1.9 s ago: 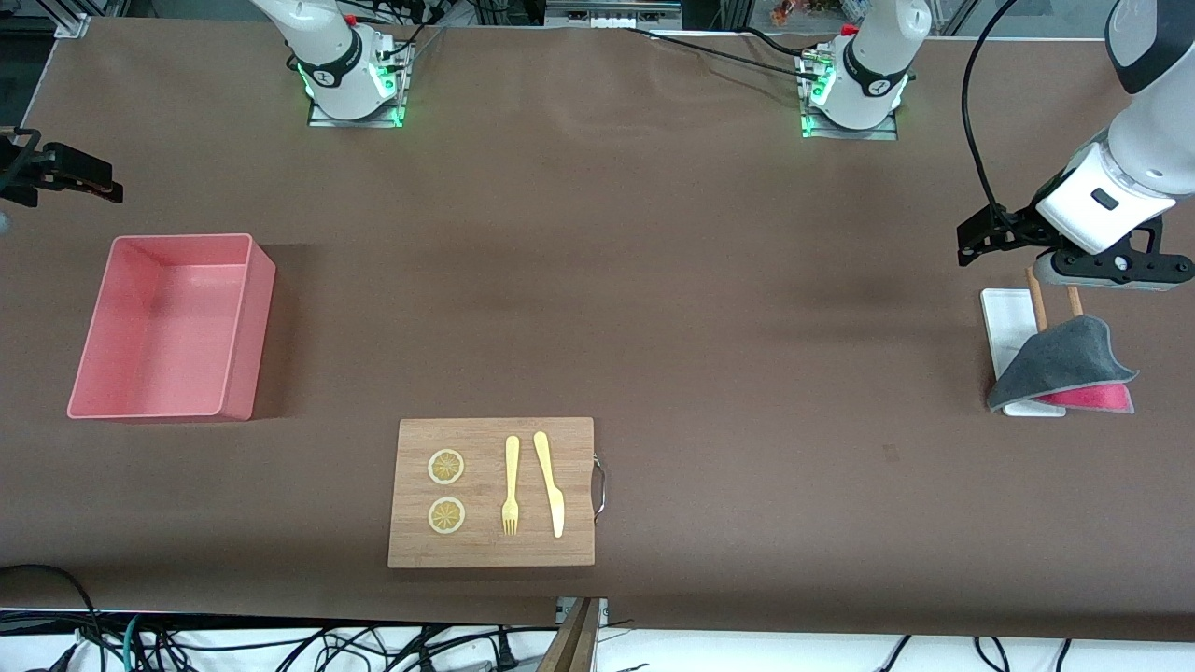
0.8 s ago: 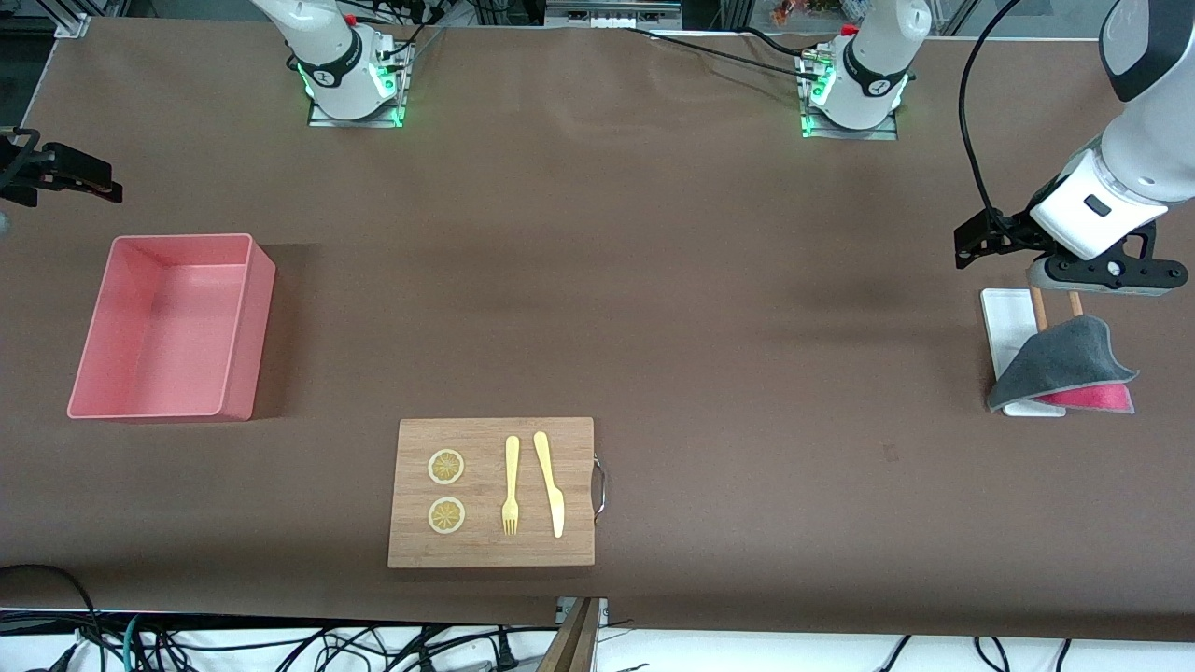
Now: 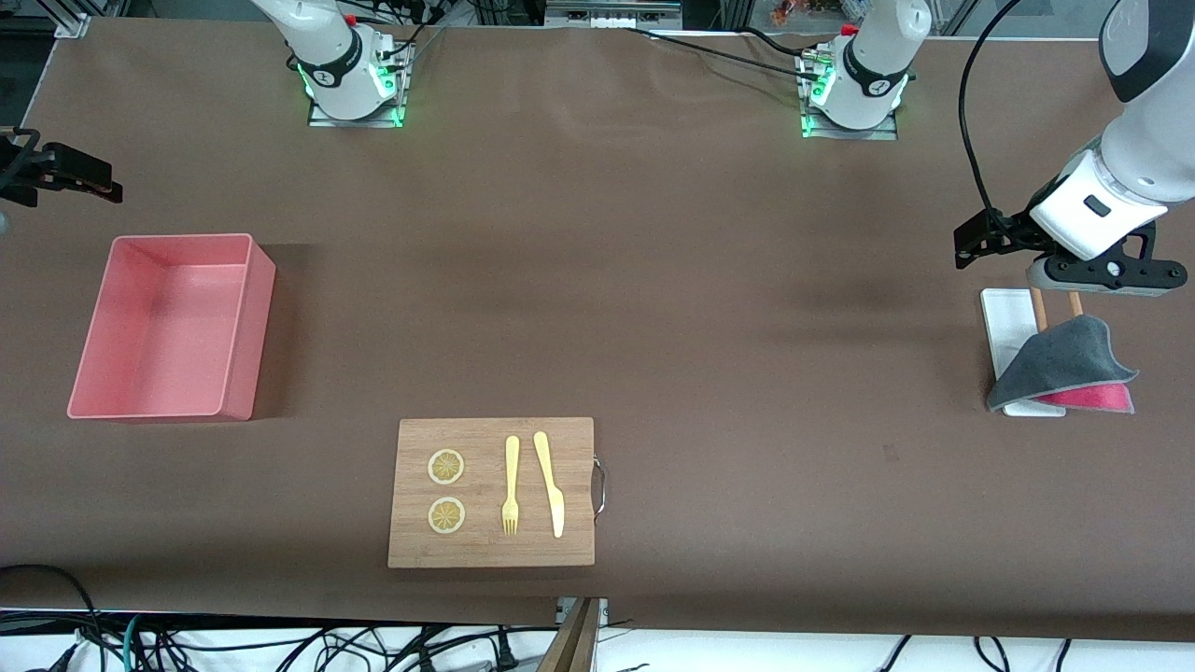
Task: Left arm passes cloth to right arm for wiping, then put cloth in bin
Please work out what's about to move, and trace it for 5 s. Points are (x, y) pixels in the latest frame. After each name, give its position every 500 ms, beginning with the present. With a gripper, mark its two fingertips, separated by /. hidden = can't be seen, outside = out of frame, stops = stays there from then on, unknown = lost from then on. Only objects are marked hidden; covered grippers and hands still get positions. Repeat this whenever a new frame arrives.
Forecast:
grey and pink cloth: (1066, 368) (1066, 368) (1066, 368) (1066, 368) (1066, 368) (1066, 368) (1066, 368) (1068, 368) (1070, 370) (1071, 380) (1022, 377)
robot's left gripper: (959, 262)/(1032, 267) (951, 247)/(1022, 252) (1000, 254)/(1065, 268) (1118, 289)/(1178, 321) (1166, 339)/outside (1136, 347)/(1168, 380) (1116, 350)/(1143, 381) (1125, 366)/(1125, 367) (1143, 360)/(1144, 361) (1132, 325)/(1132, 326) (1038, 304)/(1039, 305)

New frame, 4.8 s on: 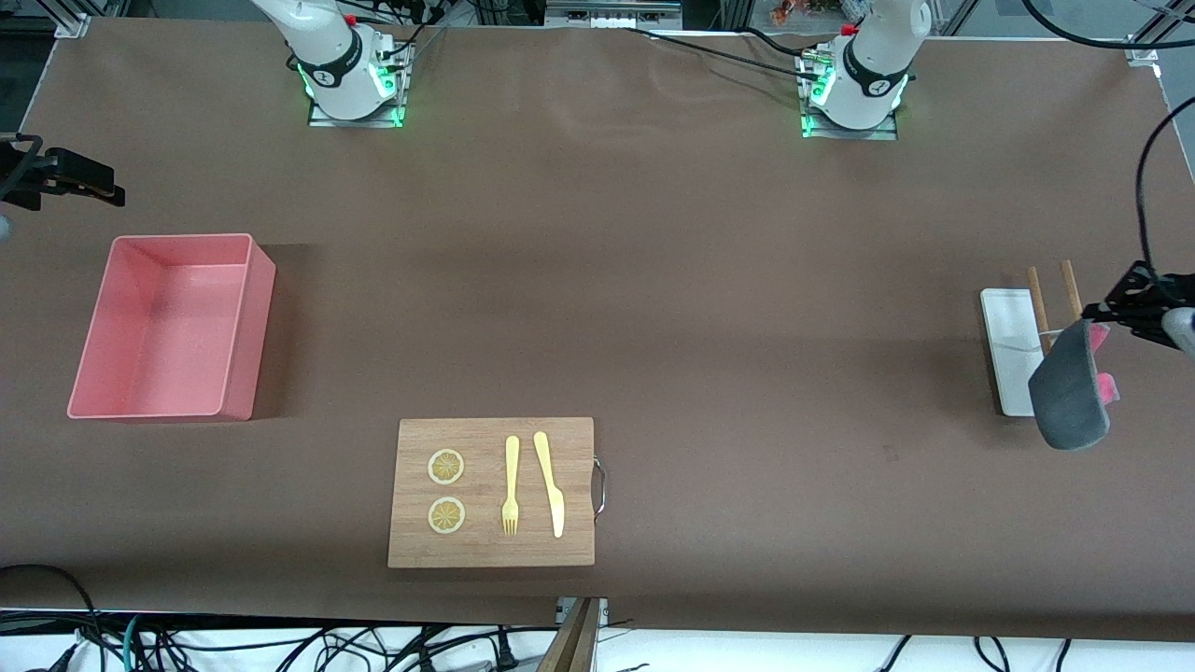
grey and pink cloth: (1072, 386) (947, 363) (822, 340) (717, 323) (650, 319) (583, 315) (550, 308) stops
robot's left gripper: (1084, 313)/(1085, 314) (959, 297)/(960, 297) (834, 281)/(835, 282) (719, 263)/(720, 263) (603, 267)/(604, 268) (559, 249)/(559, 250) (542, 232)/(542, 233) (532, 225)/(532, 226) stops
robot's right gripper: (41, 203)/(119, 199) (82, 226)/(153, 220) (167, 277)/(231, 268) (269, 310)/(330, 313) (366, 330)/(422, 344) (412, 332)/(460, 349) (444, 345)/(486, 365) (467, 345)/(500, 371) (470, 345)/(492, 377) (481, 340)/(498, 372) (462, 343)/(489, 366)

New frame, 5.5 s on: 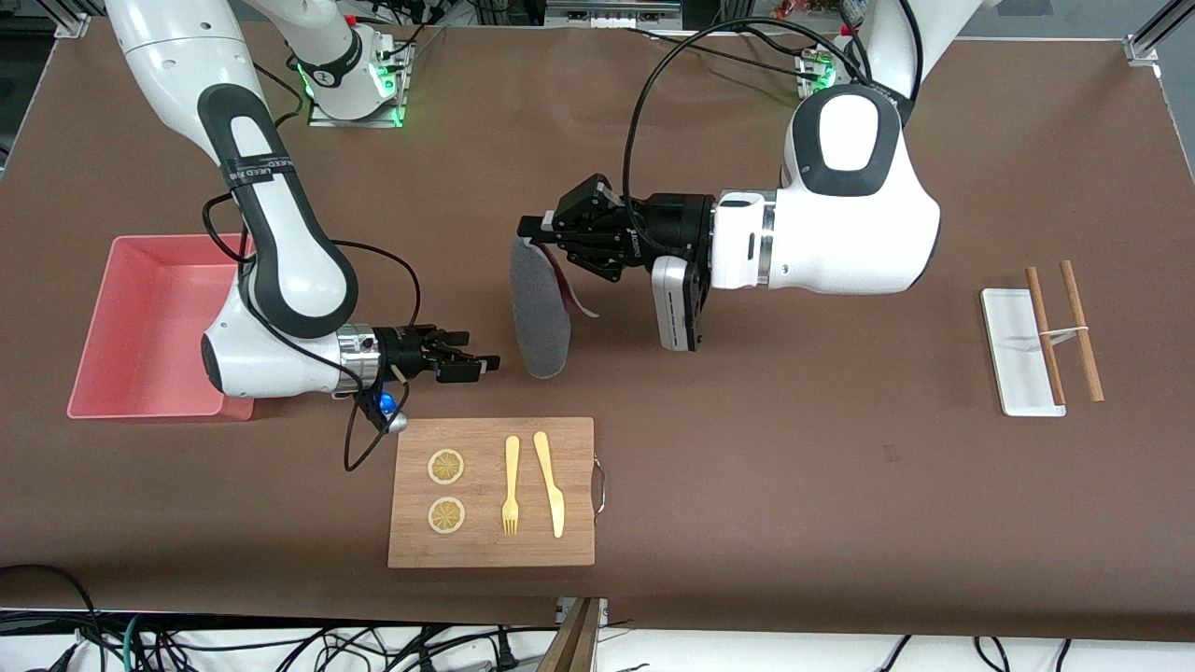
grey and pink cloth: (541, 308) (537, 305) (537, 305) (539, 307) (542, 308) (544, 308) (540, 308) (545, 304) (547, 300) (532, 326) (512, 358)
robot's left gripper: (521, 226)/(522, 227) (521, 226)/(521, 227) (521, 226)/(521, 227) (521, 226)/(521, 227) (521, 226)/(522, 227) (521, 226)/(522, 227) (521, 226)/(522, 227) (522, 227)/(522, 228) (523, 229)/(524, 230) (524, 221)/(532, 242) (544, 202)/(567, 262)
robot's right gripper: (468, 339)/(496, 362) (488, 334)/(509, 359) (486, 335)/(495, 360) (500, 329)/(508, 353) (524, 325)/(532, 350) (533, 330)/(539, 357) (531, 340)/(535, 372) (554, 339)/(557, 360) (559, 346)/(559, 347) (539, 347)/(540, 348) (514, 344)/(515, 344)

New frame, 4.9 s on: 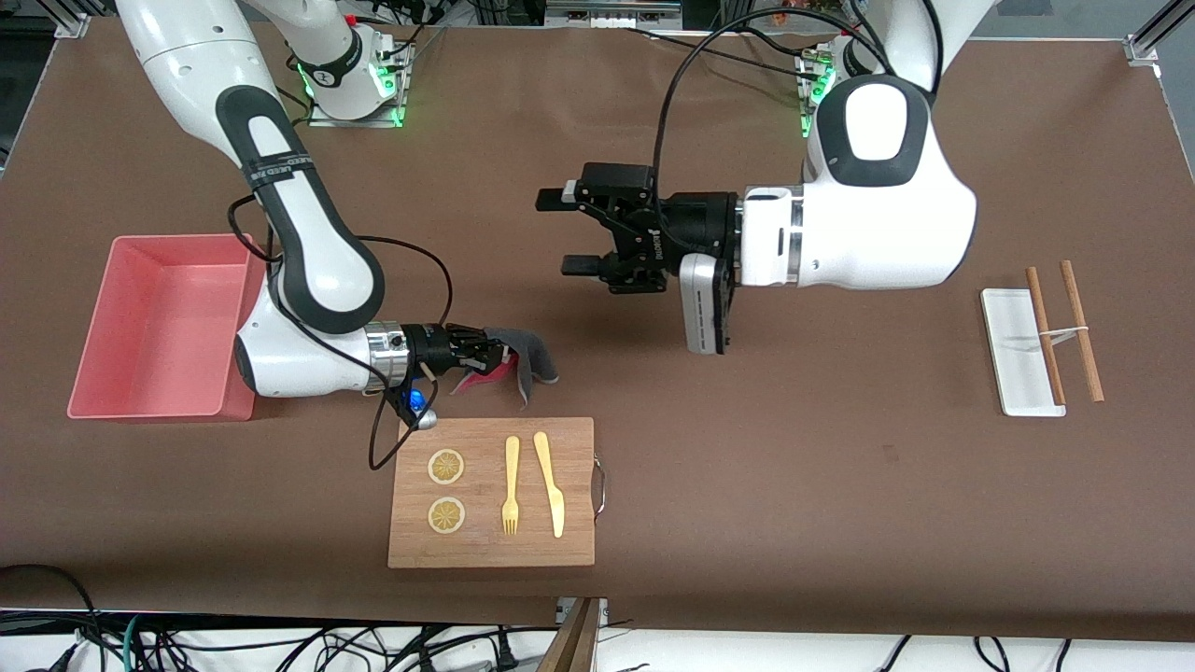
grey and pink cloth: (513, 360) (497, 337) (447, 331) (385, 334) (357, 342) (401, 336) (474, 333) (497, 336) (493, 340) (417, 340) (365, 342)
robot's left gripper: (538, 202)/(560, 259) (641, 230)/(669, 293) (800, 290)/(845, 346) (938, 328)/(996, 386) (1013, 336)/(1083, 389) (1016, 341)/(1098, 383) (969, 334)/(1050, 363) (967, 314)/(1045, 334) (974, 303)/(1052, 324) (968, 299)/(1046, 319) (987, 294)/(1061, 311)
robot's right gripper: (518, 345)/(518, 345) (472, 324)/(473, 324) (412, 317)/(413, 317) (336, 331)/(338, 331) (298, 340)/(299, 340) (394, 351)/(395, 351) (482, 358)/(483, 358) (528, 354)/(529, 355) (446, 337)/(447, 337) (356, 348)/(357, 348) (303, 356)/(305, 356)

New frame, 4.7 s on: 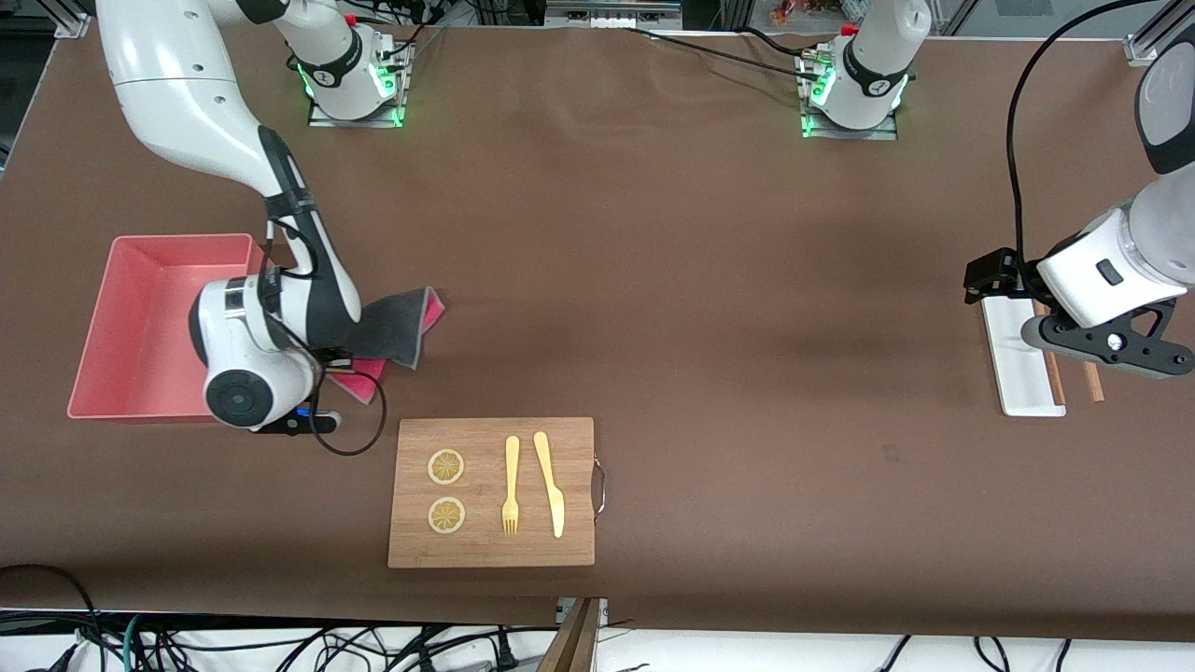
grey and pink cloth: (385, 338) (348, 346) (300, 344) (232, 326) (164, 308) (149, 312) (170, 328) (181, 334) (191, 339) stops
robot's left gripper: (970, 296)/(1047, 316) (984, 281)/(1056, 296) (961, 236)/(1033, 254) stops
robot's right gripper: (323, 353)/(325, 353) (298, 346)/(300, 346) (248, 306)/(250, 306) (73, 264)/(75, 264) (50, 272)/(52, 271) (87, 290)/(88, 290) (129, 310)/(130, 310) (167, 314)/(168, 313) (184, 326)/(186, 325) (174, 338)/(191, 334) (98, 342)/(155, 327)

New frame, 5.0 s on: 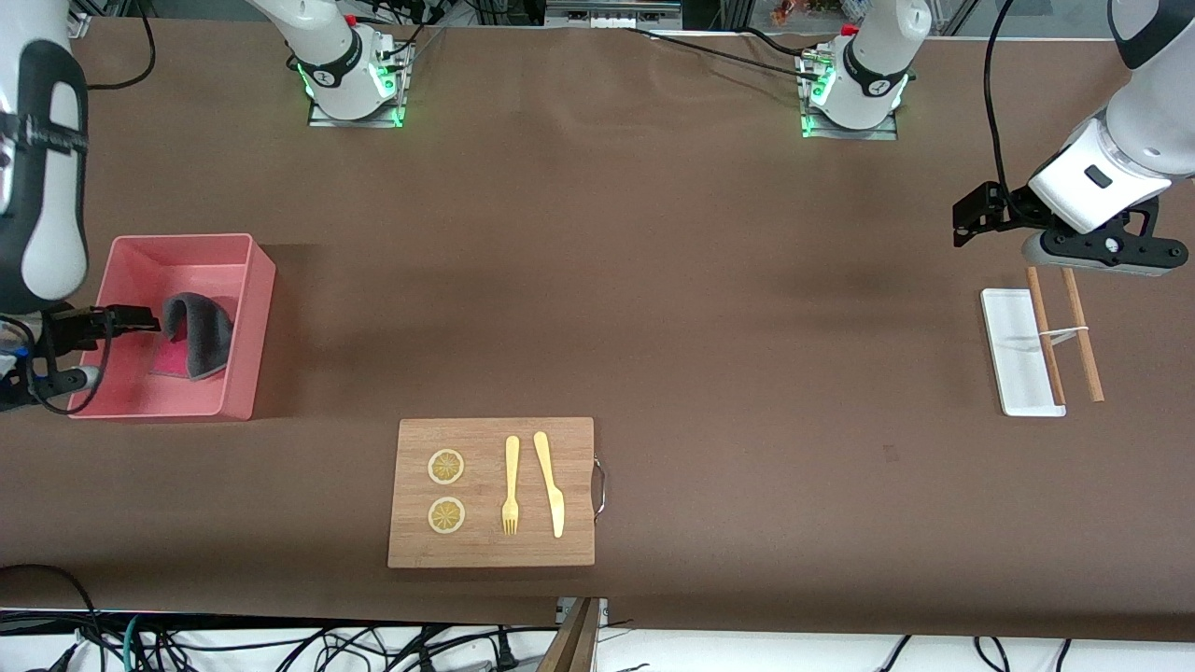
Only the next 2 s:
robot's right gripper: (97, 342)/(155, 326) (106, 300)/(171, 281) (108, 228)/(180, 221) (49, 201)/(131, 198) (63, 196)/(144, 196)

